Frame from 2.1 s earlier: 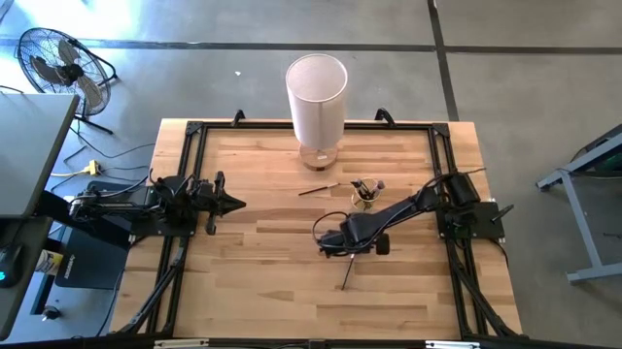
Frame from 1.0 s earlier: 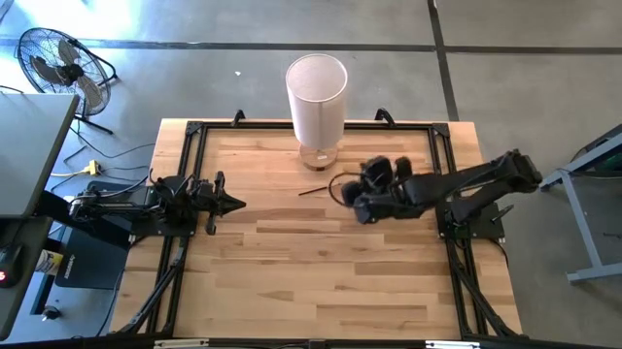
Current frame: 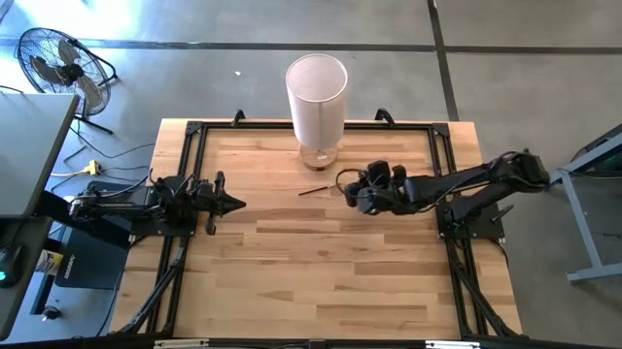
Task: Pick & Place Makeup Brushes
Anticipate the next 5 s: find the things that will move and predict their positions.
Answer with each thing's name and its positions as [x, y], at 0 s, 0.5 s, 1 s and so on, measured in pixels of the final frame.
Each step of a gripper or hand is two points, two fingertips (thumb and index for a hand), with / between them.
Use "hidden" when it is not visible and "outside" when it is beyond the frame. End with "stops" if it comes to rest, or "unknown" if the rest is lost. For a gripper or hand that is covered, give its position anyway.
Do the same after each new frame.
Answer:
thin brown makeup brush: [320, 189] [320, 189] [320, 189] hidden [320, 189] [321, 193] [327, 215] [336, 241] [347, 263] stops
robot's right gripper: [360, 173]/[363, 172] [349, 157]/[355, 152] [314, 187]/[316, 179] [312, 204]/[311, 196] [308, 196]/[308, 189] [314, 205]/[314, 202] [320, 239]/[319, 238] [331, 261]/[331, 261] [348, 282]/[346, 281] [358, 293]/[351, 291] [349, 273]/[349, 266]

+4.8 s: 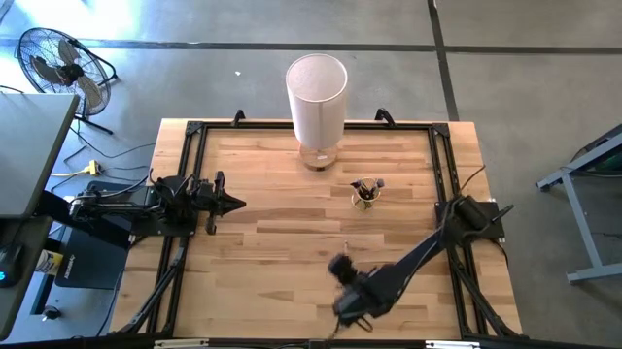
thin brown makeup brush: [347, 266] [347, 266] [347, 266] [347, 266] [345, 265] [336, 263] hidden hidden hidden [363, 189] [363, 189]
robot's right gripper: [354, 286]/[348, 280] [338, 253]/[342, 251] [335, 244]/[340, 243] [345, 241]/[350, 240] [346, 245]/[350, 245] [338, 228]/[338, 228] [364, 160]/[364, 160] [365, 163]/[365, 163] [359, 174]/[361, 171] [366, 182]/[366, 181] [381, 209]/[381, 209]

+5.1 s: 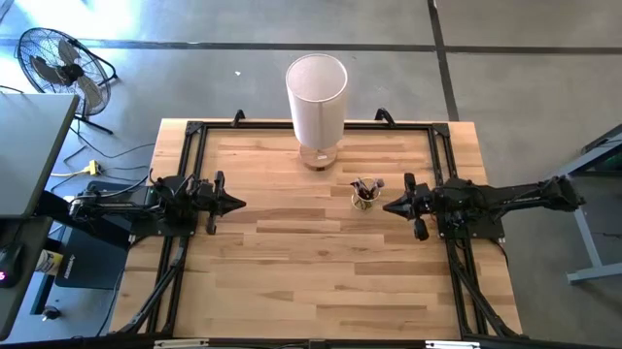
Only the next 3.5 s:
human hand: outside outside outside outside outside [0, 288]/[6, 274] [0, 265]/[5, 248] [0, 263]/[8, 246]
robot's right gripper: [383, 209]/[383, 209] [390, 209]/[390, 209] [389, 198]/[389, 198] stops

